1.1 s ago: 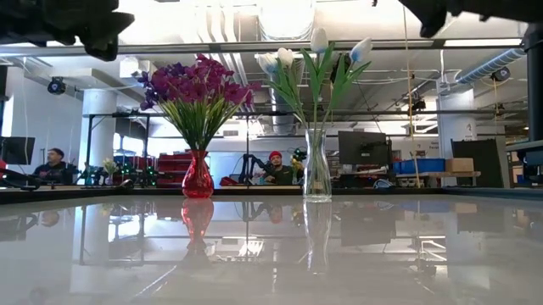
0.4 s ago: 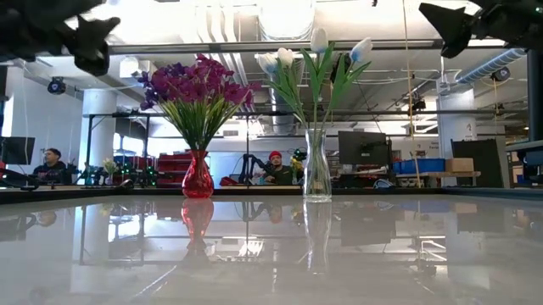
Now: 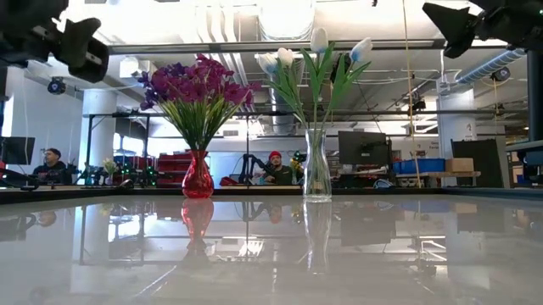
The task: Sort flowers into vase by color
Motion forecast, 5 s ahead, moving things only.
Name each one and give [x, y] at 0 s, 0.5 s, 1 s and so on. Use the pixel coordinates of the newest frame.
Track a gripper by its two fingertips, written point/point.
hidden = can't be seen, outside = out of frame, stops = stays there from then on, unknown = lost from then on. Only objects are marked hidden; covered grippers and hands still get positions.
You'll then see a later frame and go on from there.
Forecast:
robot's left gripper: [94, 23]/[68, 6] [117, 46]/[98, 33] [138, 77]/[130, 68] [139, 86]/[132, 76] [140, 91]/[133, 82] [141, 97]/[134, 89] [142, 103]/[134, 95] [142, 107]/[135, 100] stops
robot's right gripper: outside/[413, 15] [424, 26]/[409, 44] [424, 41]/[408, 56] [421, 64]/[405, 76] stops

